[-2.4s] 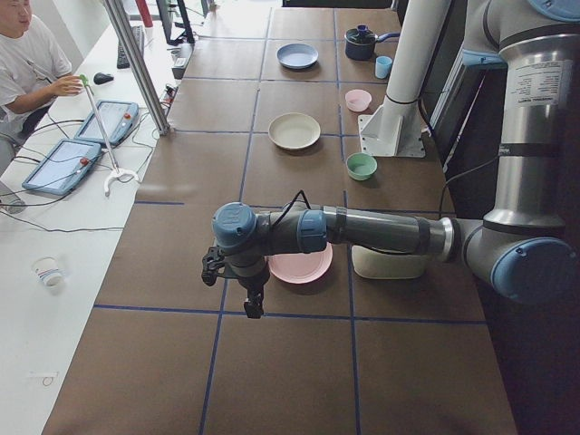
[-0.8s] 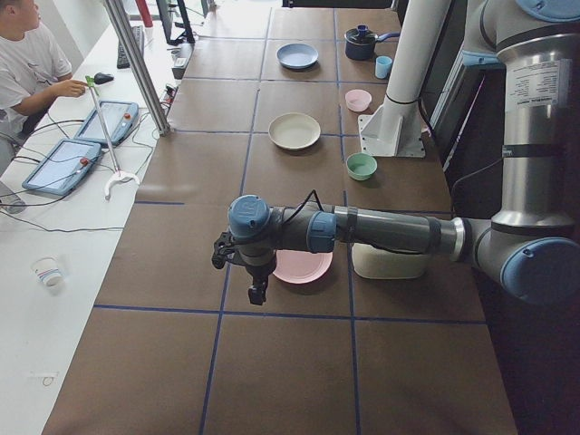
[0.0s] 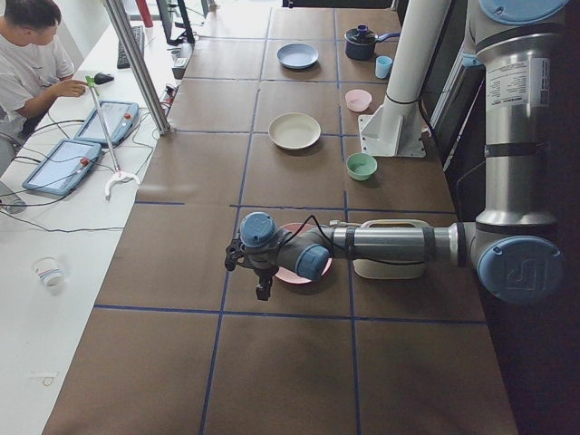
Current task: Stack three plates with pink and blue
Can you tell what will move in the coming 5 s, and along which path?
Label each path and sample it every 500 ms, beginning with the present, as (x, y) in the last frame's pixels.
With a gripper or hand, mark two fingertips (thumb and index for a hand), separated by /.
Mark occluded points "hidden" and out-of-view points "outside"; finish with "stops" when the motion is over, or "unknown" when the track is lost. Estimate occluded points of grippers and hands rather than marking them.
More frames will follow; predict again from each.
pink plate: (300, 255) (300, 255) (286, 201) (269, 140) (277, 132) (290, 129) (294, 128) stops
blue plate: (297, 55) (297, 55) (297, 55) (297, 55) (297, 55) (297, 55) (297, 55) (297, 55) (297, 56) (296, 65) (293, 86)
person's hand: (80, 82)/(88, 84) (80, 82)/(87, 84) (63, 70)/(71, 70) (44, 57)/(53, 54) (40, 53)/(49, 49) (37, 47)/(46, 44) (36, 46)/(44, 44) (36, 47)/(43, 45) (37, 49)/(44, 48) stops
robot's left gripper: (273, 300)/(278, 274) (282, 291)/(284, 271) (271, 248)/(271, 245) (260, 170)/(260, 169) (284, 145)/(284, 144) (291, 144)/(292, 137) (287, 146)/(289, 125) (285, 145)/(286, 124) (285, 144)/(286, 122) (284, 141)/(286, 119) (283, 139)/(285, 117)
robot's right gripper: (289, 16)/(288, 10) (290, 17)/(289, 11) (290, 18)/(289, 12) (290, 19)/(289, 14) (291, 21)/(289, 15) (291, 23)/(290, 18) (291, 34)/(290, 29) (293, 51)/(293, 45) (293, 55)/(293, 52) (289, 55)/(289, 55) (284, 74)/(284, 74)

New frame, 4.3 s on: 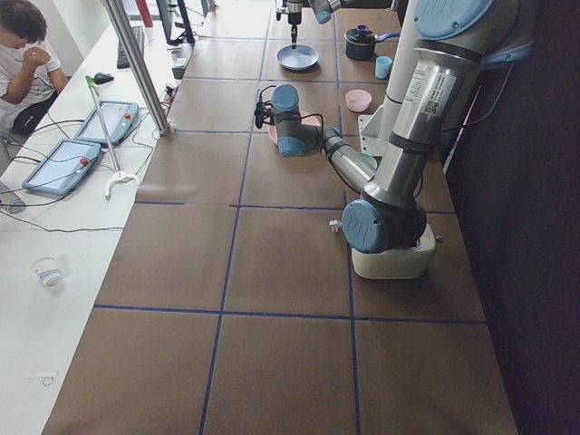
blue plate: (297, 57) (294, 78) (291, 100) (295, 115) (295, 123) (295, 128) stops
person's hand: (38, 51)/(45, 51) (40, 49)/(47, 48) (42, 48)/(48, 46) (39, 51)/(45, 50) (57, 62)/(63, 66) (72, 72)/(77, 78) (72, 71)/(77, 77) (72, 71)/(78, 76) (71, 70)/(78, 75) (70, 67)/(81, 72) (71, 67)/(82, 71)
robot's left gripper: (285, 143)/(286, 121) (284, 139)/(286, 117) (282, 139)/(284, 116) (282, 139)/(284, 116) (280, 147)/(281, 125) (261, 193)/(265, 170) (232, 243)/(245, 219) (231, 285)/(247, 258) (248, 306)/(259, 275) (256, 312)/(263, 280) (256, 313)/(263, 281)
robot's right gripper: (291, 55)/(291, 54) (283, 65)/(283, 64) (289, 92)/(289, 92) (293, 106)/(294, 106) (291, 103)/(293, 100) (279, 63)/(282, 57) (278, 25)/(278, 18) (287, 12)/(285, 5) stops

